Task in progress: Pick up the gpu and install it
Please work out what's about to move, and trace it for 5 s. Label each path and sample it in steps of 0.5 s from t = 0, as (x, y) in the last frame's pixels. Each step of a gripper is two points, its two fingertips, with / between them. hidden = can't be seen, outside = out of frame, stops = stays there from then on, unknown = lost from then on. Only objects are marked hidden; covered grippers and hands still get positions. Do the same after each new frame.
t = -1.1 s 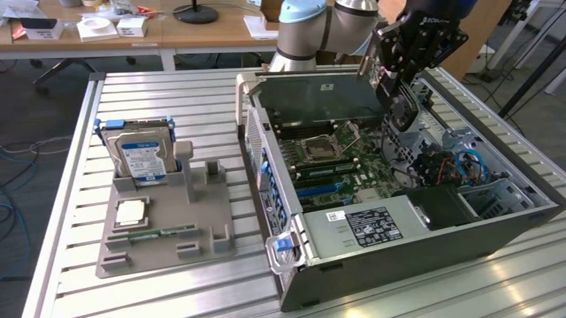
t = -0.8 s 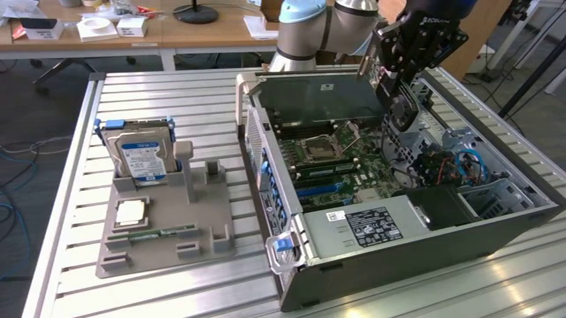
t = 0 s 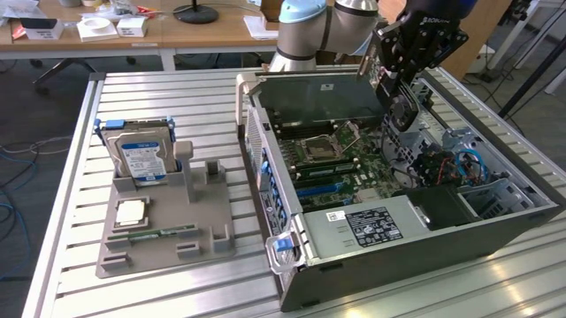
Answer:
green graphics card with black fan: (388, 89) (388, 89) (387, 89) (386, 89) (385, 89) (384, 89) (382, 89) (381, 89) (379, 89) stops

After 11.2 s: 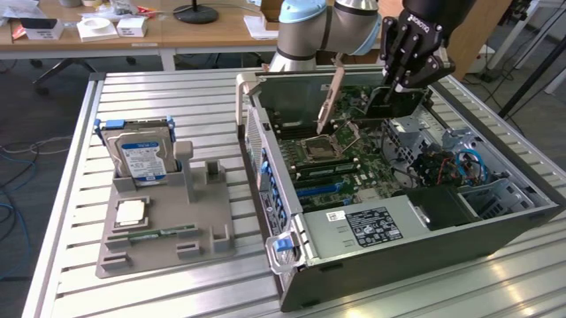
green graphics card with black fan: (370, 100) (371, 101) (370, 101) (369, 102) (366, 104) (364, 106) (363, 107) (362, 109) (362, 110) stops
gripper: (384, 94)/(389, 101) (384, 95)/(390, 101) (384, 95)/(389, 102) (382, 96)/(388, 103) (380, 98)/(385, 104) (377, 99)/(383, 106) (375, 100)/(380, 107) stops

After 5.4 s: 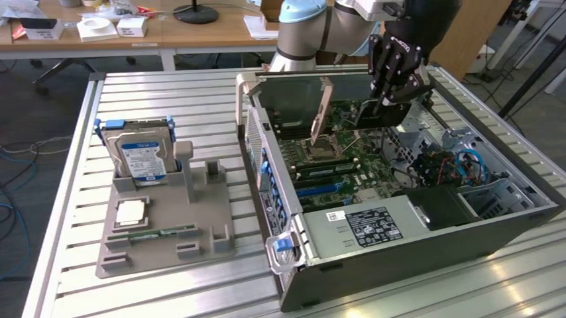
green graphics card with black fan: (360, 115) (359, 117) (358, 119) (358, 121) (358, 121) (357, 123) (356, 125) (355, 126) (353, 127) (350, 128) (348, 130)
gripper: (373, 106)/(378, 113) (372, 109)/(377, 116) (371, 111)/(376, 118) (370, 113)/(375, 120) (370, 113)/(375, 120) (369, 116)/(374, 122) (368, 117)/(373, 124) (367, 119)/(372, 125) (365, 122)/(369, 128) (362, 122)/(366, 128) (359, 122)/(363, 128)

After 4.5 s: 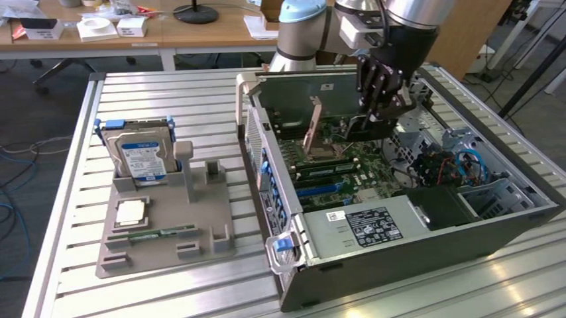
green graphics card with black fan: (350, 128) (348, 130) (346, 131) (345, 133) (343, 135) (341, 136) (341, 138) (341, 139) (340, 141) stops
gripper: (362, 122)/(366, 128) (359, 122)/(363, 128) (357, 124)/(361, 131) (356, 127)/(360, 134) (355, 128)/(359, 134) (352, 129)/(356, 136) (351, 132)/(355, 138) (351, 132)/(355, 139) (350, 134)/(354, 141) (349, 136)/(353, 143) (348, 138)/(352, 145)

